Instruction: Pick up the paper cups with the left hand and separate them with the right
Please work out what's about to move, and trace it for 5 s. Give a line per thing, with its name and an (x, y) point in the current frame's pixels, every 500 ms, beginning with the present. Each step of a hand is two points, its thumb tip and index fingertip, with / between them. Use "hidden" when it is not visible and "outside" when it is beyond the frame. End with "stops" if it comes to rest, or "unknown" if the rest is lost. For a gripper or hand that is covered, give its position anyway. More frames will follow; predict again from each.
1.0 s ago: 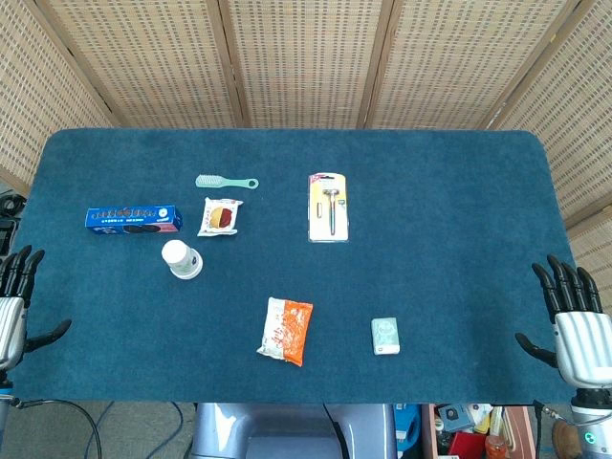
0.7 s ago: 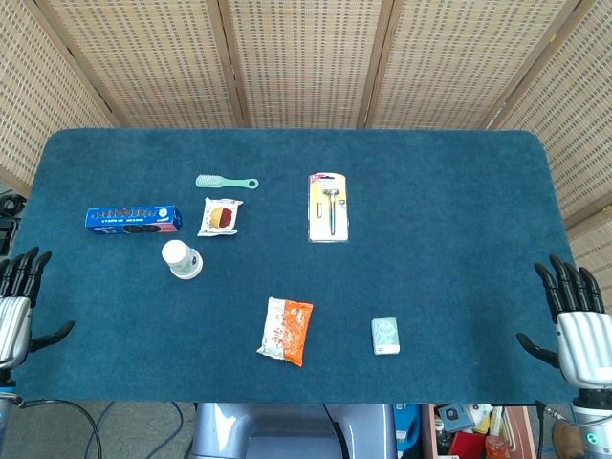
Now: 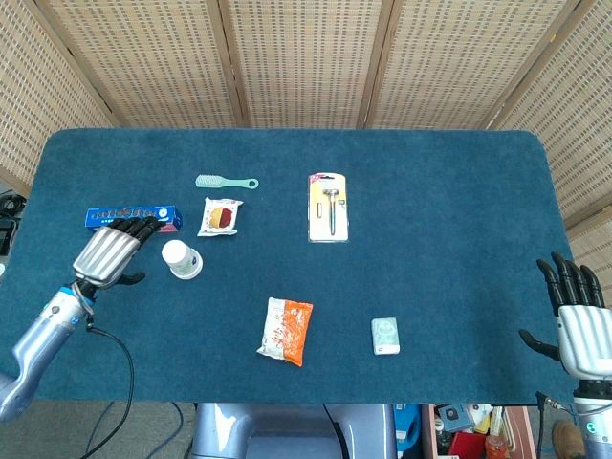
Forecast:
stack of white paper cups: (182, 259) (182, 259) (182, 259) (186, 257) (208, 248) (261, 243) (326, 253) (354, 260) (355, 263) stops
single white paper cup: (183, 261) (183, 261) (183, 261) (188, 258) (211, 249) (265, 244) (331, 255) (359, 261) (360, 265) stops
left hand: (144, 275)/(164, 225) (164, 273)/(185, 231) (169, 269)/(185, 234) (177, 267)/(185, 235) (197, 259)/(197, 226) (247, 254)/(244, 220) (311, 262)/(309, 228) (339, 267)/(339, 234) (341, 271)/(340, 239) (343, 273)/(342, 241) (344, 275)/(344, 244)
right hand: (519, 331)/(537, 261) (523, 331)/(541, 260) (523, 331)/(541, 260) (522, 331)/(540, 260) (513, 323)/(524, 256) (484, 304)/(482, 249) (438, 283)/(426, 249) (401, 275)/(387, 250) (382, 273)/(371, 254) (381, 274)/(366, 258) (382, 276)/(368, 263)

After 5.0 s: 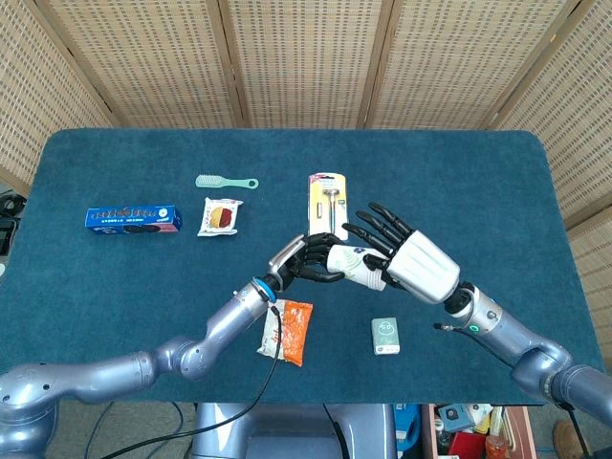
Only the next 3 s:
stack of white paper cups: (357, 266) (358, 267) (324, 246) (249, 233) (183, 260) (171, 275) (172, 279)
single white paper cup: (361, 268) (362, 269) (386, 272) (417, 273) hidden (406, 288) (406, 288)
left hand: (344, 275)/(344, 244) (345, 276)/(345, 244) (314, 256)/(312, 227) (238, 243)/(238, 208) (174, 272)/(178, 237) (154, 284)/(163, 231) (135, 285)/(133, 218)
right hand: (382, 276)/(368, 263) (383, 277)/(370, 266) (412, 282)/(399, 269) (431, 282)/(418, 268) (416, 280)/(393, 260) (396, 282)/(367, 261) (429, 289)/(399, 243)

